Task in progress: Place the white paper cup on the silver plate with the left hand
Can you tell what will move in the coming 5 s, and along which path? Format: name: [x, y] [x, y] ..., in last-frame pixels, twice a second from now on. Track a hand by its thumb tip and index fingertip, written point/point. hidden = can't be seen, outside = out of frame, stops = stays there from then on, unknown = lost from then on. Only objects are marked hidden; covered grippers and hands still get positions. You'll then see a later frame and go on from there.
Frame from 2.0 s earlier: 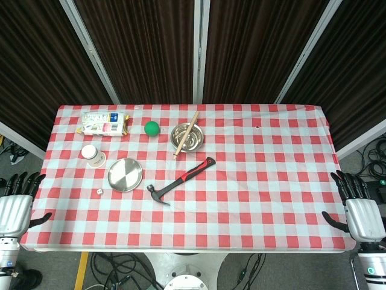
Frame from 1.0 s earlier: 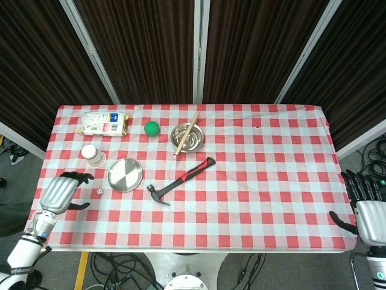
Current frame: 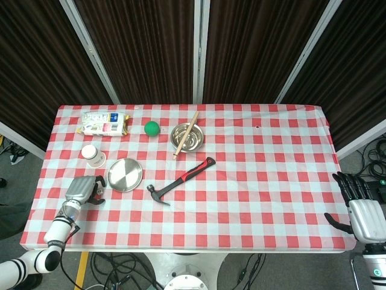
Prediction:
small white die: [100, 192] [100, 191] [101, 187] [117, 175] [128, 173] [127, 169] stops
white paper cup: [93, 156] [93, 156] [93, 156] [93, 156] [93, 156] [93, 156] [96, 156] [99, 155] [100, 155] [100, 154] [108, 157]
left robot hand: [105, 200]/[105, 185] [102, 195]/[102, 187] [102, 191]/[103, 183] [118, 178]/[119, 170] [123, 184]/[125, 166] [93, 178]/[89, 157] [89, 171]/[80, 146] [94, 165]/[83, 138] [97, 163]/[88, 136] [101, 160]/[93, 137] [108, 161]/[101, 145]
right robot hand: [325, 213]/[333, 174] [327, 215]/[335, 175] [328, 216]/[338, 176] [332, 218]/[343, 178] stops

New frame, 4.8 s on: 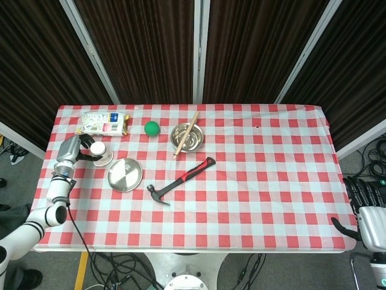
white paper cup: [101, 153] [117, 161] [126, 168] [127, 172] [125, 174] [121, 170] [122, 173] [125, 178] stops
left robot hand: [102, 157]/[94, 141] [117, 166]/[111, 149] [126, 173]/[123, 156] [126, 178]/[124, 161] [125, 180]/[122, 163] [121, 175]/[117, 159] [121, 178]/[117, 161] [124, 183]/[122, 166] [121, 181]/[118, 163] [120, 180]/[117, 163] [122, 183]/[120, 166]

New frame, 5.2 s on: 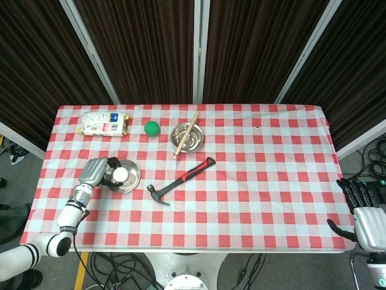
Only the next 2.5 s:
white paper cup: [123, 177] [119, 172] [118, 171] [112, 164] [103, 154] [103, 155]
left robot hand: [123, 184]/[120, 167] [117, 178]/[114, 161] [116, 177]/[112, 160] [111, 170]/[106, 153] [100, 159]/[94, 140] [95, 160]/[89, 136]

